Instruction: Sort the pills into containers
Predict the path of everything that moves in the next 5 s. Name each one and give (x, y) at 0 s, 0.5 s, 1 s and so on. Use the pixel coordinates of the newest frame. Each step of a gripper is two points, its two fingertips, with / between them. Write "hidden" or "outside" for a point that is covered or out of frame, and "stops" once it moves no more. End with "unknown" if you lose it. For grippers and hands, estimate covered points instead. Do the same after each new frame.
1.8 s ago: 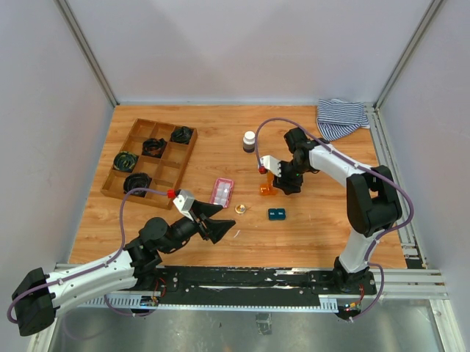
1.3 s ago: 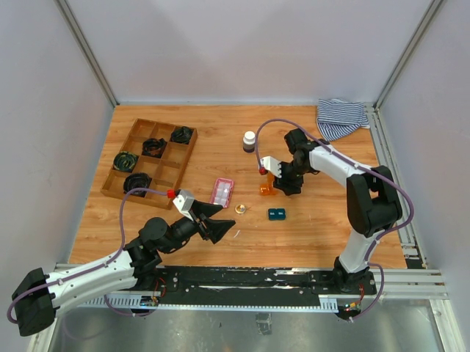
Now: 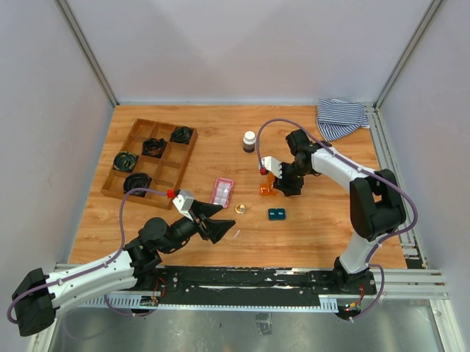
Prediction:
clear pill bottle: (283, 183) (283, 183) (283, 183) (283, 183) (283, 181) (285, 177) (287, 170) (290, 159) (303, 159) stops
robot's left gripper: (222, 206)/(235, 219) (222, 206)/(235, 219) (222, 206)/(234, 219) (222, 206)/(234, 219) (222, 206)/(234, 219) (222, 206)/(234, 220) (224, 210)/(239, 223) (231, 206)/(247, 215) (236, 199)/(253, 204) (236, 201)/(252, 208) (235, 202)/(248, 207)
robot's right gripper: (286, 195)/(286, 183) (286, 195)/(286, 183) (286, 195)/(286, 183) (286, 196)/(286, 184) (286, 195)/(286, 183) (285, 196)/(285, 184) (280, 185)/(281, 172) (278, 172)/(281, 157) (289, 167)/(294, 154) stops

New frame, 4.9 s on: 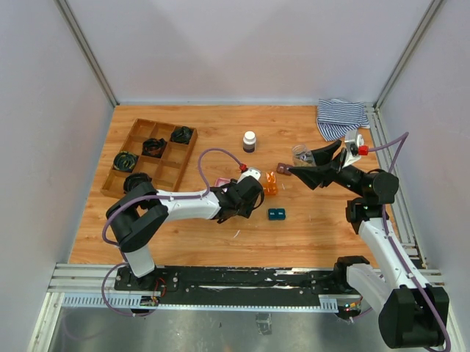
clear pill bottle: (305, 158) (305, 157) (305, 157) (303, 159) (298, 164) (293, 169) (288, 174) (284, 177) (280, 180) stops
robot's left gripper: (235, 201)/(248, 207) (235, 203)/(247, 208) (235, 205)/(247, 210) (237, 206)/(246, 210) (242, 200)/(250, 203) (255, 173)/(258, 177) (265, 171)/(268, 173) (266, 171)/(268, 174) (266, 173)/(268, 175) stops
robot's right gripper: (291, 165)/(296, 153) (291, 165)/(296, 152) (291, 165)/(297, 152) (291, 165)/(297, 152) (290, 168)/(295, 156) (287, 175)/(291, 161) (277, 187)/(279, 172) (274, 191)/(276, 176) (272, 192)/(275, 177) stops

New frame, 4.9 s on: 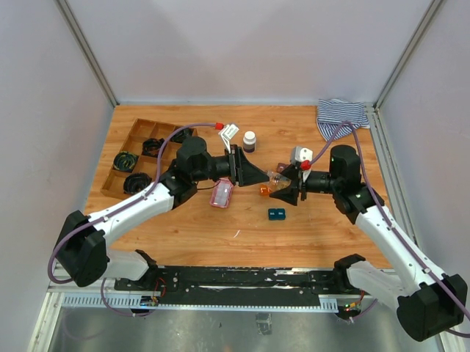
robot's left gripper: (265, 176)/(269, 178) (266, 176)/(270, 179) (266, 180)/(270, 183) (268, 180)/(270, 188) (269, 179)/(270, 192) (259, 178)/(262, 202) (240, 173)/(248, 188) (250, 166)/(262, 172) (257, 172)/(264, 176) (261, 173)/(267, 176) (254, 169)/(265, 175)

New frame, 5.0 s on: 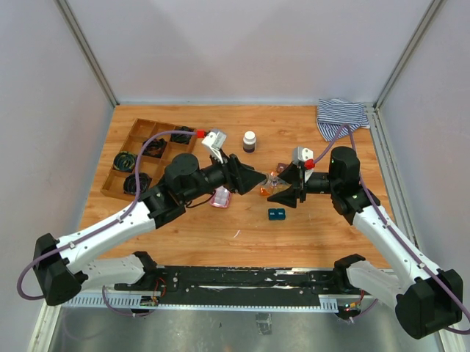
robot's left gripper: (254, 169)/(265, 175) (257, 173)/(269, 179) (260, 175)/(272, 181) (265, 178)/(271, 182) (269, 180)/(273, 188) (267, 182)/(266, 194) (262, 178)/(261, 206) (245, 181)/(252, 205) (256, 173)/(267, 181) (262, 172)/(274, 177) (265, 177)/(274, 181)

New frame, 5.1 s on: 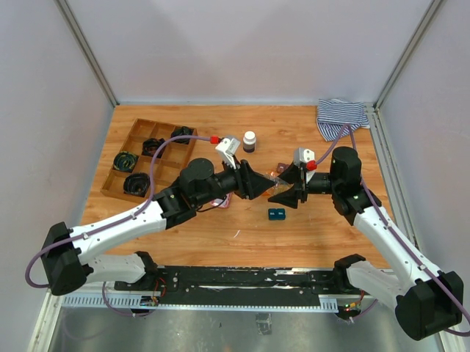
robot's left gripper: (266, 177)/(274, 181) (269, 179)/(274, 184) (270, 176)/(272, 188) (252, 161)/(261, 186) (251, 175)/(263, 185) (261, 171)/(276, 177) (268, 175)/(275, 178) (270, 177)/(274, 185) (272, 172)/(274, 195) (255, 164)/(263, 189) (253, 176)/(266, 189)

